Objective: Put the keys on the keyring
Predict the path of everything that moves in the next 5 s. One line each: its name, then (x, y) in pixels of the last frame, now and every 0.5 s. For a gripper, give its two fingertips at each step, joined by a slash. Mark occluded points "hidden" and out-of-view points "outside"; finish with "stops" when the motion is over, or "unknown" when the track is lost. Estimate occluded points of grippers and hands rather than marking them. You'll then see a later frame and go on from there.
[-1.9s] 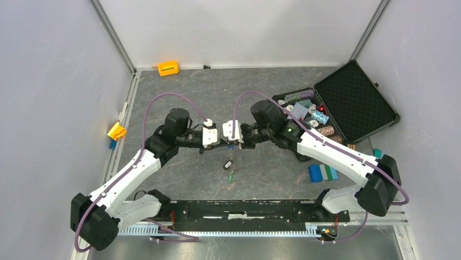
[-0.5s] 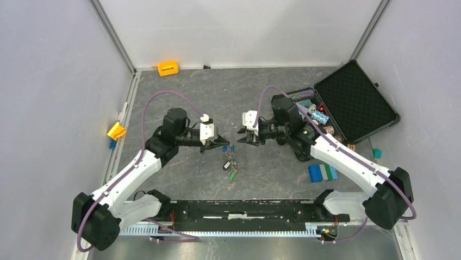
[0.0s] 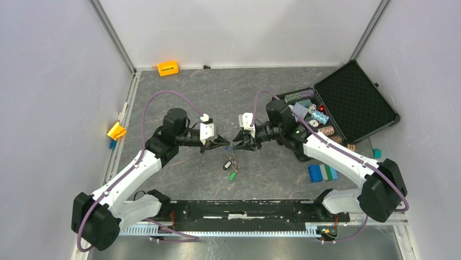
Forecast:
large metal keyring: (233, 154) (233, 154) (233, 155) (231, 158) (225, 161) (219, 165) stops
blue-headed key: (228, 149) (228, 148) (229, 150) (227, 152) (217, 154) (207, 156) hidden hidden hidden hidden hidden
blue-headed key: (233, 151) (232, 150) (234, 152) (238, 154) hidden hidden hidden hidden hidden hidden (212, 157)
robot's left gripper: (230, 143)/(230, 143) (230, 143)/(230, 143) (230, 144)/(230, 144) (230, 145)/(230, 145) (214, 143)/(215, 148) (175, 140)/(183, 153) (166, 136)/(176, 147) (162, 131)/(174, 142) (150, 128)/(164, 135) stops
robot's right gripper: (234, 147)/(233, 141) (232, 144)/(232, 144) (233, 142)/(233, 142) (233, 138)/(233, 138) (235, 151)/(235, 142) (214, 160)/(213, 150) (199, 160)/(199, 152) (199, 156)/(200, 149) (201, 161)/(203, 154) stops

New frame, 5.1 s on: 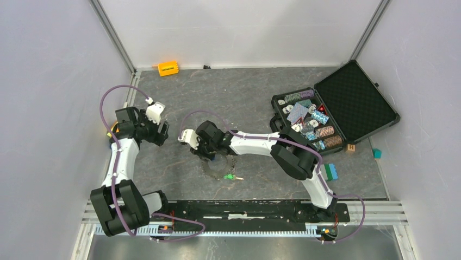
large metal keyring: (218, 164) (218, 162) (219, 157) (232, 158) (231, 154) (232, 149) (233, 149) stops
blue-headed key: hidden hidden (210, 144) (210, 143) (210, 144) hidden hidden hidden hidden (222, 145) (214, 146)
blue-headed key: (212, 157) hidden (224, 152) (237, 155) (237, 147) (229, 150) (236, 147) (240, 144) hidden hidden (236, 144)
green-tagged key: (231, 177) (229, 176) (226, 176) (228, 176) (228, 173) (244, 174) (236, 174) (232, 170) (234, 168) stops
black-tagged key: (233, 166) (233, 164) hidden (233, 166) (224, 158) (233, 160) stops
robot's left gripper: (153, 128)/(167, 136) (159, 130)/(172, 138) (170, 130)/(180, 140) (189, 131)/(196, 144) (210, 123)/(213, 138) (226, 128)/(226, 143) (231, 138)/(230, 144) (232, 141)/(232, 142) (232, 141)/(232, 142) (228, 137)/(228, 149) (214, 134)/(216, 146)
robot's right gripper: (201, 157)/(202, 155) (203, 152)/(203, 152) (209, 145)/(209, 145) (225, 141)/(225, 141) (229, 142)/(229, 142) (233, 141)/(233, 141) (234, 140)/(234, 140) stops

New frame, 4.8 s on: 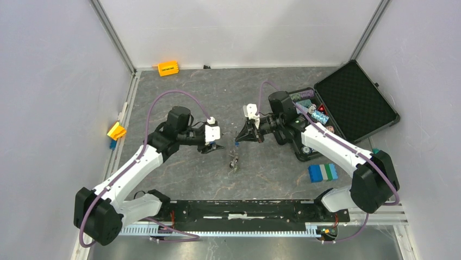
large metal keyring: (235, 149) (237, 146) (241, 145) (244, 144) stops
blue-headed key: (236, 144) hidden (241, 139) (245, 141) (245, 141) (243, 141) (245, 143) stops
green-tagged key: (233, 167) (233, 166) (241, 164) (244, 167) stops
black-tagged key: (233, 164) (235, 157) (242, 155) (245, 157) (244, 157) (245, 157) (247, 160) stops
robot's left gripper: (223, 135)/(224, 147) (207, 133)/(211, 146) (208, 142)/(213, 148) (210, 143)/(215, 149) (211, 145)/(213, 147) (212, 146)/(212, 146) (214, 138)/(214, 138) (212, 141)/(215, 147) (211, 146)/(217, 154) (211, 146)/(215, 150) (210, 145)/(215, 150)
robot's right gripper: (236, 139)/(236, 139) (238, 137)/(238, 137) (244, 136)/(244, 136) (246, 136)/(246, 136) stops

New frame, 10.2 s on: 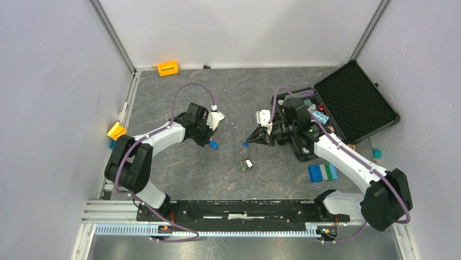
large metal keyring: (245, 149) (245, 149) (242, 153) (235, 157) (233, 157) (231, 156) (229, 154) stops
blue-headed key: (213, 144) (212, 144) (222, 142) (227, 148) (230, 154) hidden hidden hidden hidden hidden hidden
green-tagged key: (244, 167) (244, 167) (243, 170) (240, 172) (237, 173) (234, 173) (232, 172) (228, 171) stops
black-tagged key: (249, 164) (249, 164) (249, 164) (244, 165) (243, 165) (238, 165) (233, 166) (231, 166) (230, 165) (229, 165) hidden
robot's left gripper: (209, 142)/(209, 142) (213, 143)/(213, 143) (221, 141)/(221, 141) (227, 145)/(227, 145) (226, 147)/(226, 147) (222, 142)/(222, 142) stops
robot's right gripper: (246, 140)/(246, 140) (246, 140)/(246, 140) (240, 146)/(240, 146) (235, 149)/(235, 149) (232, 150)/(232, 150) (229, 143)/(229, 143) (228, 143)/(228, 143) (226, 141)/(226, 141) stops

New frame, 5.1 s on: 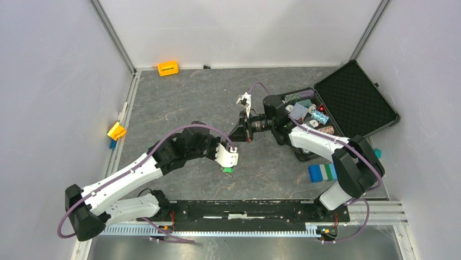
robot's left gripper: (220, 139)/(220, 139) (221, 140)/(221, 140) (221, 140)/(221, 140) (221, 141)/(221, 141) (225, 143)/(225, 143) (225, 142)/(225, 142) (228, 143)/(228, 143) (220, 133)/(221, 142) (225, 131)/(226, 145) (230, 143)/(230, 146) (231, 143)/(230, 146)

